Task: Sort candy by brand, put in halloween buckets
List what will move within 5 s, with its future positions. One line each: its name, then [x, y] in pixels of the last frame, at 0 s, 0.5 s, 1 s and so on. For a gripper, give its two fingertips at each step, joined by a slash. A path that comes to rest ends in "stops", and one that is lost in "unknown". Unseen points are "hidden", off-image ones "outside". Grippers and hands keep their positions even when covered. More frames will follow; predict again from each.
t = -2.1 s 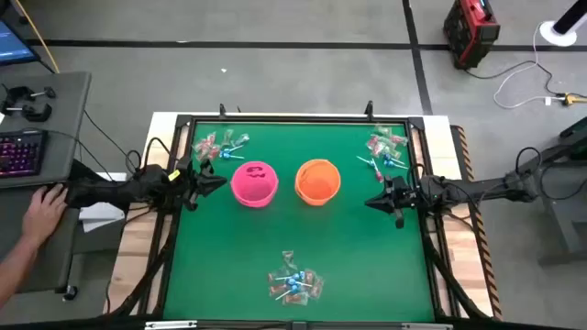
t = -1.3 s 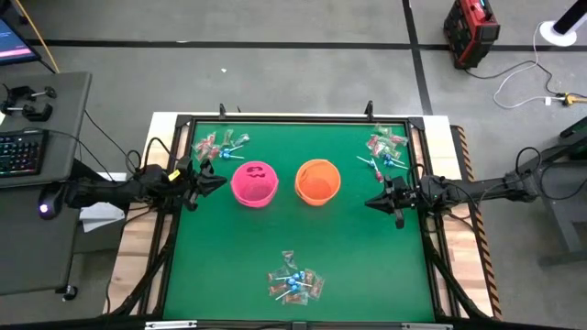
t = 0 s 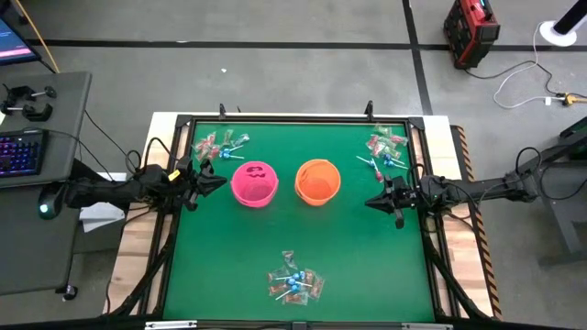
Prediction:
red wrapped candy: [373, 143] [373, 143] [373, 143] [373, 143] [373, 143] [373, 143] [373, 143] [370, 141] [344, 146] [322, 174] [315, 185]
robot's right gripper: [365, 203]/[365, 203] [365, 204]/[365, 204] [391, 150]/[391, 150] [379, 133]/[379, 133] [366, 138]/[377, 140] [366, 137]/[376, 141] [368, 138]/[375, 140] [370, 139]/[370, 139] [343, 139]/[343, 139] [321, 179]/[321, 179] [317, 185]/[322, 178]

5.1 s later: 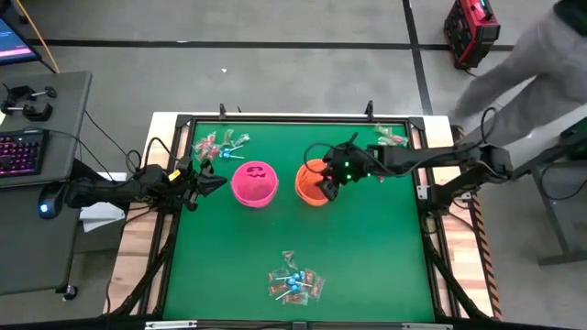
clear wrapped candy: [227, 138] [227, 138] [227, 138] hidden hidden hidden hidden hidden [261, 186] stops
robot's left gripper: [227, 182]/[227, 182] [219, 159]/[219, 159] [223, 137]/[227, 138] [223, 136]/[233, 138] [227, 135]/[237, 136] [230, 132]/[230, 133] [241, 138]/[241, 138] [244, 181]/[244, 181] [249, 176]/[252, 185] [231, 177]/[234, 186] [232, 177]/[235, 186]
robot's right gripper: [314, 182]/[320, 173] [309, 127]/[317, 117] [314, 117]/[323, 107] [322, 121]/[332, 113] [322, 120]/[332, 112] [321, 119]/[332, 111] [328, 113]/[338, 104] [320, 129]/[328, 120] [313, 137]/[322, 129] [304, 248]/[307, 234] [288, 271]/[295, 258]

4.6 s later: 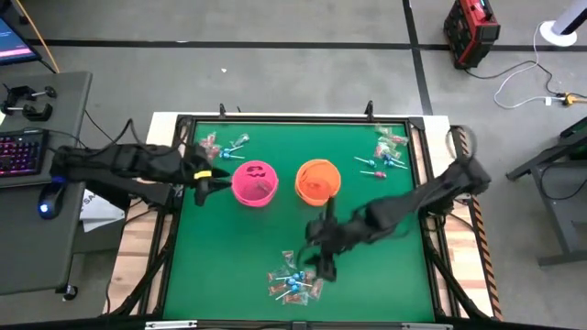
brown wrapped candy: [288, 258] hidden hidden hidden hidden hidden hidden [314, 144] hidden hidden [314, 178]
robot's left gripper: [230, 176]/[232, 184] [232, 177]/[235, 186] [232, 177]/[235, 186] [232, 177]/[235, 186] [231, 173]/[233, 182] [233, 173]/[235, 182] [241, 158]/[245, 166] [248, 137]/[253, 146] [241, 138]/[246, 147] [234, 147]/[238, 157] [232, 155]/[237, 162]
robot's right gripper: [304, 262]/[306, 246] [290, 267]/[297, 254] [283, 265]/[292, 254] [283, 260]/[286, 256] [312, 206]/[312, 206] [322, 175]/[322, 175] [317, 166]/[317, 166] [314, 146]/[314, 146] [325, 163]/[325, 163] [321, 173]/[322, 172] [326, 178]/[332, 167]

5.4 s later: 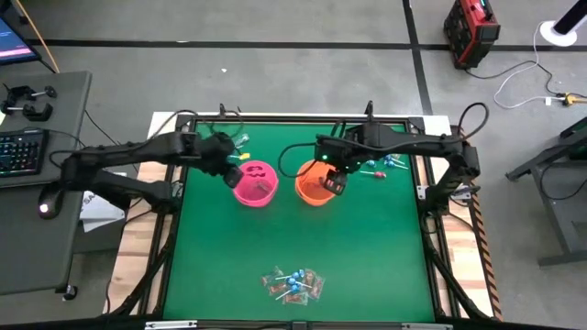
pink bucket: [254, 184] [254, 184] [257, 167] [270, 137] [311, 118] [329, 142] [323, 157] [318, 171] [315, 180] stops
robot's left gripper: [230, 168]/[238, 174] [232, 171]/[240, 176] [235, 171]/[235, 171] [256, 122]/[256, 122] [301, 121]/[301, 121] [320, 146]/[320, 146] [317, 143]/[317, 143] [312, 140]/[312, 140] [305, 135]/[305, 135] [292, 143]/[292, 143] [281, 176]/[282, 177]
robot's right gripper: [334, 175]/[340, 163] [342, 167]/[350, 156] [347, 162]/[356, 150] [354, 155]/[363, 144] [360, 155]/[370, 144] [363, 150]/[375, 140] [363, 150]/[375, 139] [365, 141]/[377, 130] [368, 137]/[378, 129] [358, 156]/[365, 148] [336, 170]/[343, 164]

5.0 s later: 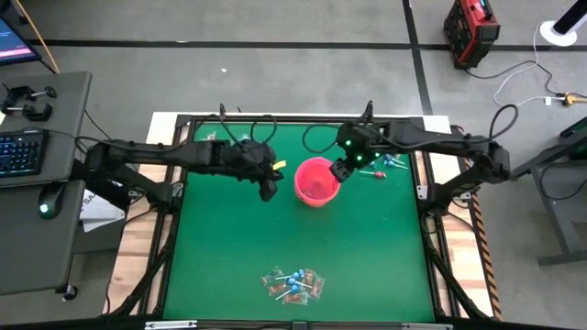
pink bucket: [317, 182] [317, 182] [317, 182] [316, 185] [312, 177] [307, 166] [320, 121] [325, 124] [315, 122] [295, 136] [268, 173]
robot's left gripper: [281, 176]/[282, 177] [278, 175]/[282, 181] [278, 174]/[282, 180] [277, 174]/[281, 180] [276, 175]/[280, 182] [267, 156]/[271, 162] [255, 132]/[259, 140] [257, 131]/[262, 139] [257, 128]/[262, 136] [255, 147]/[259, 154] [232, 138]/[235, 146]
robot's right gripper: [336, 170]/[343, 164] [330, 169]/[338, 163] [333, 168]/[336, 166] [331, 170]/[332, 170] [325, 167]/[325, 167] [323, 148]/[323, 148] [336, 115]/[336, 115] [331, 130]/[331, 130] [326, 131]/[326, 131] [310, 123]/[310, 123] [283, 160]/[283, 160]

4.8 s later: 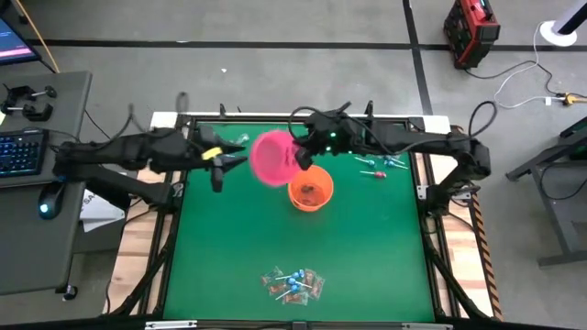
pink bucket: [274, 158] [258, 197] stops
red wrapped candy: hidden hidden hidden hidden hidden [213, 152] [213, 152] [213, 152] [217, 140] hidden hidden
robot's left gripper: [245, 147]/[248, 156] [230, 137]/[234, 145] [232, 138]/[235, 146] [231, 141]/[235, 149] [224, 147]/[230, 152] [220, 139]/[226, 143] [212, 145]/[219, 148] [210, 153]/[215, 156] [219, 136]/[219, 136] [288, 178]/[288, 178] [307, 183]/[310, 187]
robot's right gripper: [293, 142]/[293, 142] [273, 179]/[273, 179] [273, 182]/[274, 181] [272, 181]/[277, 177] [309, 140]/[314, 136] [355, 141]/[362, 138] [353, 152]/[359, 148] [349, 158]/[355, 154] [351, 157]/[357, 153] [360, 146]/[366, 143] [359, 149]/[366, 146]

